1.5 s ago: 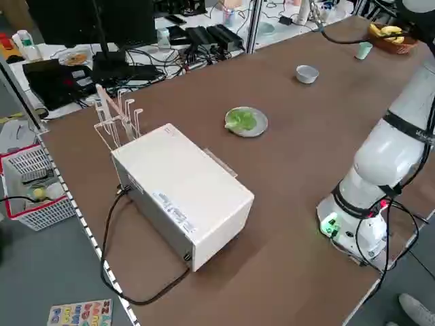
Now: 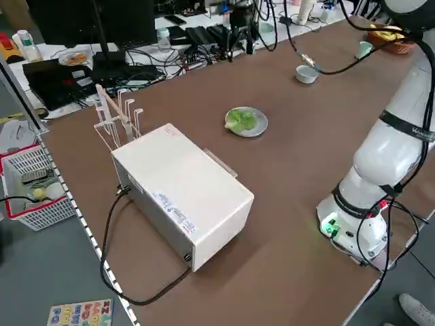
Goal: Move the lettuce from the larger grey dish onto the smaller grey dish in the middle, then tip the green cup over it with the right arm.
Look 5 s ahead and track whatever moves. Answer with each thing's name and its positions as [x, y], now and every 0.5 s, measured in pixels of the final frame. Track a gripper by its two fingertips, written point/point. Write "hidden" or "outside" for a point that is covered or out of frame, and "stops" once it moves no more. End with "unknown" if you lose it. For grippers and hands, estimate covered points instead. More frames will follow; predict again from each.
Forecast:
green lettuce leaf: [241, 120] [241, 120] [241, 120] [240, 121] [243, 115] [250, 98] [258, 81] [271, 71] [287, 67] [304, 62] [307, 63]
robot's left gripper: [248, 55]/[231, 62] [251, 85]/[237, 92] [250, 104]/[238, 113] [244, 111]/[235, 119] [242, 115]/[235, 122] [240, 120]/[239, 121] [247, 91]/[246, 92] [275, 56]/[275, 56] [307, 49]/[307, 50] [304, 58]/[304, 58] [306, 63]/[306, 64]
robot's right gripper: outside outside [385, 5]/[397, 8] [378, 17]/[390, 21] [372, 28]/[384, 33] [367, 30]/[378, 36] [366, 32]/[378, 38] [365, 35]/[376, 41] [363, 35]/[374, 42] [362, 36]/[372, 42] [359, 38]/[369, 45]

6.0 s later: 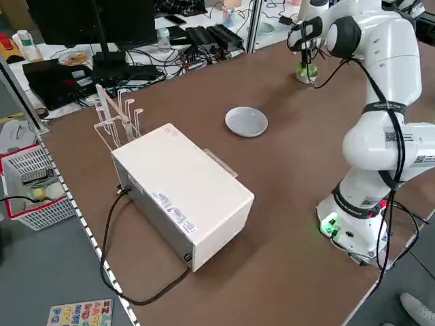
light green cup: hidden hidden hidden [363, 50] [363, 50] [361, 50] [359, 49] [356, 48] [346, 44] [337, 42] [327, 42]
robot's left gripper: [302, 65]/[302, 68] [301, 55]/[303, 67] [299, 29]/[301, 42] [285, 11]/[287, 21] [276, 5]/[269, 14] [275, 3]/[256, 11] [271, 6]/[249, 9] [269, 7]/[248, 10] [270, 4]/[249, 7] [271, 3]/[250, 5] [271, 1]/[250, 4]
robot's right gripper: [359, 41]/[370, 48] [360, 44]/[371, 51] [359, 45]/[370, 51] [358, 45]/[368, 52] [356, 46]/[366, 53] [354, 48]/[365, 54] [354, 49]/[362, 54] [351, 48]/[359, 52] [341, 44]/[349, 48] [330, 40]/[338, 45] [322, 40]/[330, 45]

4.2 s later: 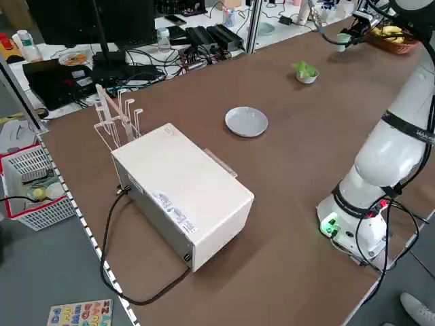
light green cup: [343, 42] [333, 42] [325, 42] [320, 43] [321, 45] [323, 48] [324, 50] [326, 52] [325, 53] [322, 54] [320, 55]
robot's left gripper: [271, 4]/[250, 6] [271, 2]/[250, 5] [272, 0]/[250, 3] outside outside outside outside outside outside stops
robot's right gripper: [337, 42]/[345, 46] [326, 40]/[334, 45] [320, 42]/[328, 46] [314, 44]/[322, 48] [317, 42]/[325, 45] [320, 52]/[328, 55] [323, 54]/[330, 55] [325, 55]/[331, 56] [324, 55]/[330, 56] [321, 55]/[326, 55] [320, 56]/[323, 56]

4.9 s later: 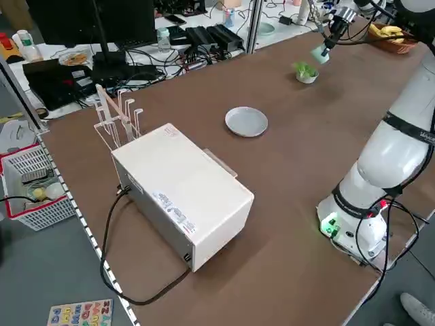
robot's left gripper: outside outside outside outside outside/[236, 2] outside/[233, 3] stops

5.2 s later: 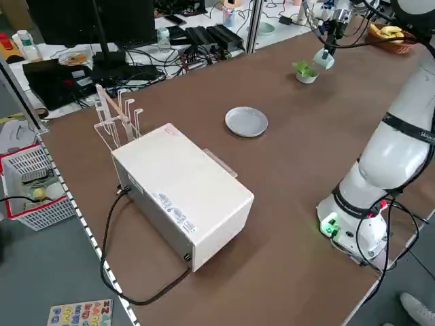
light green cup: [324, 59] [325, 58] [326, 58] [328, 57] [332, 56] [335, 54] [343, 53] [357, 53] [363, 54] [368, 56] [372, 58]
robot's left gripper: outside/[233, 4] outside/[233, 4] outside/[232, 4] outside/[232, 3] outside/[232, 3] outside outside outside outside stops
robot's right gripper: [326, 63]/[324, 59] [328, 64]/[325, 59] [330, 64]/[326, 59] [331, 61]/[326, 56] [331, 60]/[327, 54] [331, 60]/[335, 57] [337, 53]/[346, 53] [350, 54]/[361, 55] [363, 51]/[374, 54] [368, 55]/[378, 59] [366, 58]/[376, 62]

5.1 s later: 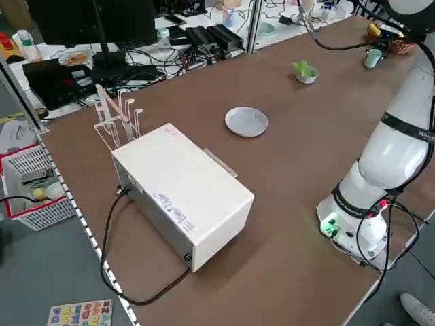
robot's right gripper: [366, 58]/[377, 62] [365, 57]/[379, 62] [367, 55]/[381, 60] [370, 41]/[383, 47] [364, 28]/[376, 32] [358, 17]/[364, 20] [365, 3]/[362, 2] outside outside outside outside

